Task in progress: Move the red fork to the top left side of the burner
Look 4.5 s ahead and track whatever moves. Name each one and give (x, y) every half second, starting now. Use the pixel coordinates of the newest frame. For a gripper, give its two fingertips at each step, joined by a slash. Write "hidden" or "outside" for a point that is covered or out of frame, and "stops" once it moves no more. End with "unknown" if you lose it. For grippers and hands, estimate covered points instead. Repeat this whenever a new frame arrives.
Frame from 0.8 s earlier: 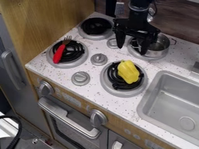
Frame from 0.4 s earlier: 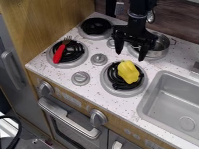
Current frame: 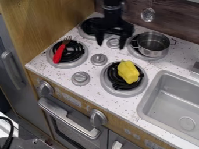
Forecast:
red-handled fork: (62, 50) (62, 50) (62, 50) (62, 50) (60, 50) (73, 44) (85, 38) (95, 34) (96, 34) (97, 34)
robot gripper: (100, 45)/(121, 49) (73, 45)/(92, 48) (53, 45)/(72, 48) (49, 52)/(67, 55) (53, 54)/(63, 56) (66, 48)/(76, 49) (79, 42)/(88, 43) (88, 36)/(98, 38) (86, 36)/(100, 38) (84, 35)/(101, 38)

